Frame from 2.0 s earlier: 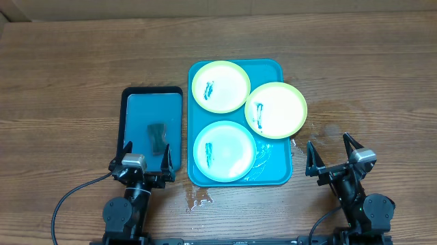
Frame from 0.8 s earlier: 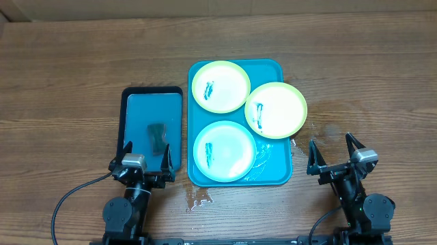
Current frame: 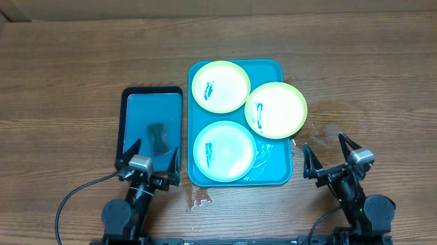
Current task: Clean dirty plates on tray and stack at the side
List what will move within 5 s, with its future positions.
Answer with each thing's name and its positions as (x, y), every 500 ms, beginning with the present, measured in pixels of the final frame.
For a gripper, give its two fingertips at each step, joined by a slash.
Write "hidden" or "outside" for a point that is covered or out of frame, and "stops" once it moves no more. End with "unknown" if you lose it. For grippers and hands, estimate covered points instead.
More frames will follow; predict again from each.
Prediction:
dark green sponge: (158, 138) (158, 138) (158, 138) (158, 138) (158, 138) (158, 138) (158, 139) (162, 137) (181, 129) (217, 139) (210, 148)
robot's left gripper: (140, 141)/(175, 148) (138, 135)/(175, 147) (136, 127)/(173, 125) (130, 141)/(166, 135) (106, 145)/(142, 130) (143, 141)/(169, 135) (158, 141)/(158, 141) (153, 131)/(153, 131) (182, 125)/(182, 125) (221, 142)/(222, 142) (196, 148)/(197, 148)
robot's right gripper: (306, 144)/(339, 134) (303, 153)/(336, 133) (300, 131)/(327, 129) (254, 148)/(280, 147) (254, 144)/(267, 145) (255, 146)/(263, 147) (252, 148)/(264, 148) (248, 148)/(265, 148) (255, 147)/(255, 147) stops

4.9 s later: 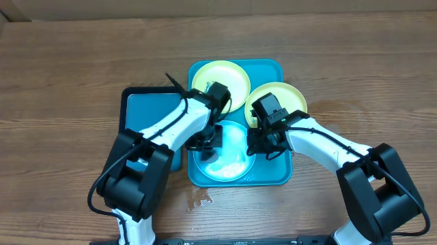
light blue plate: (225, 151) (223, 149) (223, 148) (222, 144) (227, 140) (226, 142) (225, 144) (219, 141) (210, 136) (202, 131) (151, 101)
dark green sponge: (208, 149) (218, 142) (224, 155) (204, 148) (214, 137) (209, 140) (203, 142) (190, 143) (175, 144) (160, 145) (160, 145)
robot's left gripper: (202, 150)/(202, 150) (219, 140)/(219, 140) (221, 161)/(221, 161) (193, 147)/(194, 147) (235, 138)/(235, 138) (230, 157)/(230, 157) (196, 147)/(196, 147) (167, 123)/(167, 123) (149, 146)/(163, 142) (110, 130)/(141, 110) (90, 139)/(126, 118)
robot's right gripper: (255, 147)/(256, 147) (255, 147)/(255, 147) (255, 147)/(256, 147) (253, 147)/(253, 147) (258, 144)/(258, 144) (258, 145)/(258, 145) (257, 145)/(257, 145) (253, 146)/(261, 146) (260, 150)/(260, 150) (239, 126)/(239, 126) (192, 96)/(192, 96)

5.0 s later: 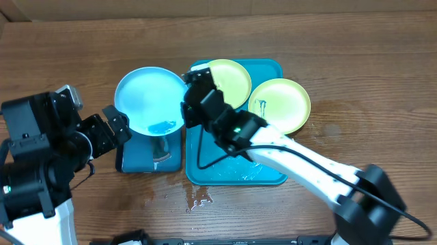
light blue plate: (151, 101) (142, 121) (152, 116) (153, 115) (153, 114) (153, 114) (154, 115) (158, 115) (201, 84) (340, 92) (349, 131)
robot's left gripper: (90, 139)/(126, 118) (79, 143)/(116, 119) (63, 144)/(101, 117) (64, 142)/(102, 116) (66, 140)/(103, 114) (69, 140)/(106, 114) stops
robot's right gripper: (192, 96)/(192, 96) (180, 114)/(180, 114) (189, 115)/(189, 114) (189, 114)/(189, 114) (189, 114)/(189, 114) (189, 114)/(189, 114) (189, 114)/(189, 114) (191, 113)/(191, 113) (230, 93)/(230, 93) (381, 112)/(381, 112) (364, 159)/(365, 159)

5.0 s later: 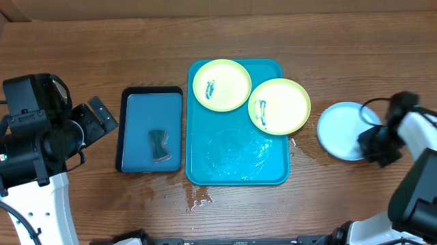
light blue plate: (349, 131) (326, 131) stops
yellow-green plate: (279, 106) (279, 106) (279, 106) (278, 106) (262, 119) (241, 138) stops
dark green sponge: (160, 145) (160, 145) (160, 145) (160, 145) (160, 145) (160, 145) (160, 145) (160, 145) (158, 142) (155, 137) (157, 133)
robot's left gripper: (70, 141)/(107, 115) (72, 140)/(109, 114) (82, 138)/(117, 113) (85, 139)/(119, 115) (93, 136)/(127, 115) (106, 133)/(142, 118) (131, 133)/(154, 125) (161, 147)/(161, 147) (155, 133)/(155, 133) (147, 140)/(161, 137) (154, 149)/(154, 149)
robot's right gripper: (364, 159)/(365, 159) (336, 146)/(350, 157) (300, 105)/(316, 110) (311, 124)/(311, 124) (283, 130)/(283, 130) (268, 143)/(276, 145) (270, 138)/(281, 140) (271, 141)/(282, 143) stops

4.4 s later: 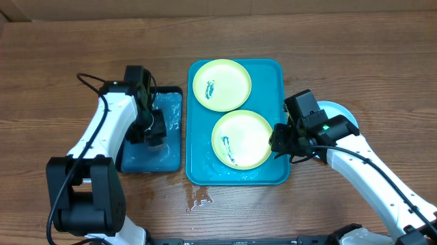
dark green sponge: (155, 137) (157, 134) (158, 130) (169, 129) (204, 135) (236, 141) (239, 137) (242, 132) (226, 132) (222, 132) (249, 147)
robot's left gripper: (146, 140)/(161, 136) (155, 147)/(155, 147) (150, 132)/(150, 132) (175, 127)/(175, 127) (217, 126)/(217, 126) (236, 148)/(236, 148) (209, 140)/(209, 140) (239, 131)/(239, 131) (220, 139)/(220, 139) (217, 141)/(218, 141) (257, 156)/(257, 156)
robot's right gripper: (272, 143)/(284, 145) (272, 143)/(284, 145) (272, 143)/(284, 145) (274, 139)/(286, 141) (271, 134)/(276, 136) (271, 138)/(271, 138) (268, 143)/(268, 143) (272, 147)/(272, 147) stops

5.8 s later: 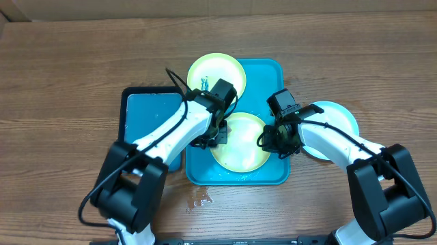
yellow-green plate: (241, 142) (241, 143) (241, 144) (240, 144) (240, 144) (242, 144) (211, 131) (155, 112) (145, 112) (147, 112) (149, 112)
dark green sponge: (214, 137) (213, 136) (212, 135) (211, 135) (167, 137) (160, 139) (161, 141) (161, 141) hidden hidden hidden
robot's left gripper: (207, 143)/(208, 143) (219, 129)/(219, 129) (219, 144)/(219, 144) (204, 138)/(204, 138) (146, 133)/(146, 133) (148, 148)/(161, 143) (109, 126)/(149, 110) (104, 138)/(145, 126) stops
robot's right gripper: (273, 149)/(273, 149) (273, 149)/(273, 149) (273, 149)/(273, 149) (272, 149)/(273, 149) (273, 149)/(273, 149) (276, 152)/(276, 152) (244, 117)/(244, 117) (191, 103)/(192, 103) (185, 113)/(185, 113) stops

